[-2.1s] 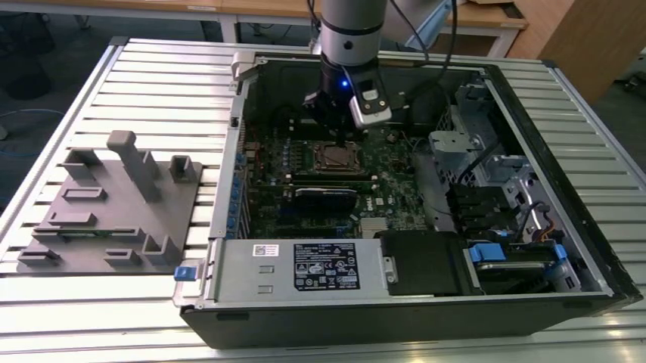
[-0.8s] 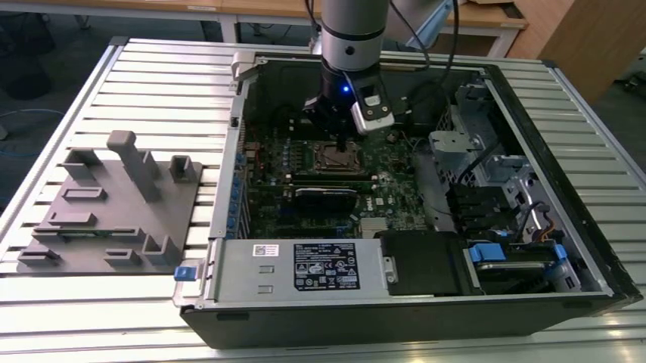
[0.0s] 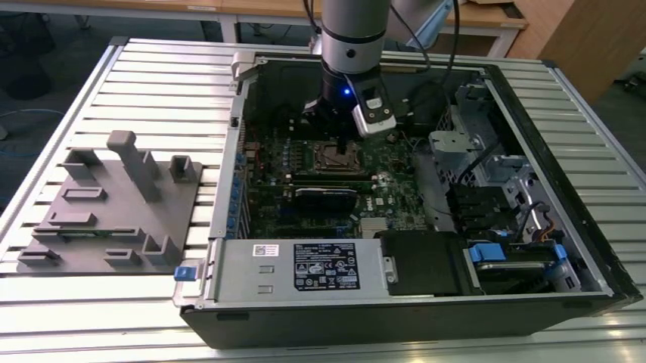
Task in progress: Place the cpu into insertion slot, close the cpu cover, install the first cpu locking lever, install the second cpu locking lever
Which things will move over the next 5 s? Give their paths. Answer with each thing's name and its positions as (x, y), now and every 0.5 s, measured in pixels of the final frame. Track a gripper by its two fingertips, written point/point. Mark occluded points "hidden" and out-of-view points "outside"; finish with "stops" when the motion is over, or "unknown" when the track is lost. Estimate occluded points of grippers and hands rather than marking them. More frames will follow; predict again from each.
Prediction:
gripper: (341, 157)/(341, 157) (342, 159)/(341, 159) (342, 160)/(342, 160) (342, 162)/(342, 162) (340, 163)/(340, 163) (337, 165)/(337, 165) (336, 166)/(336, 166) (335, 167)/(334, 167) stops

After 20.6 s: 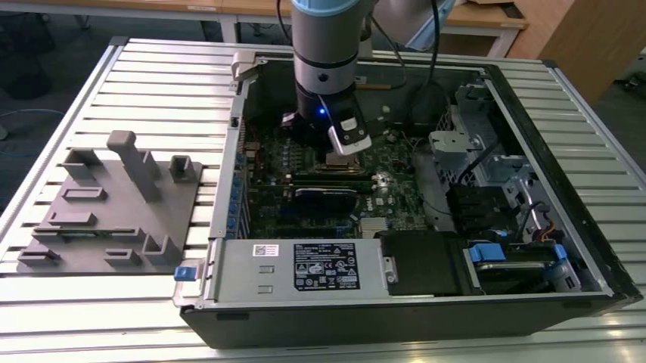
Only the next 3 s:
gripper: (323, 165)/(323, 165) (323, 161)/(323, 161) (325, 158)/(325, 158) (331, 158)/(331, 158) (335, 158)/(335, 158) stops

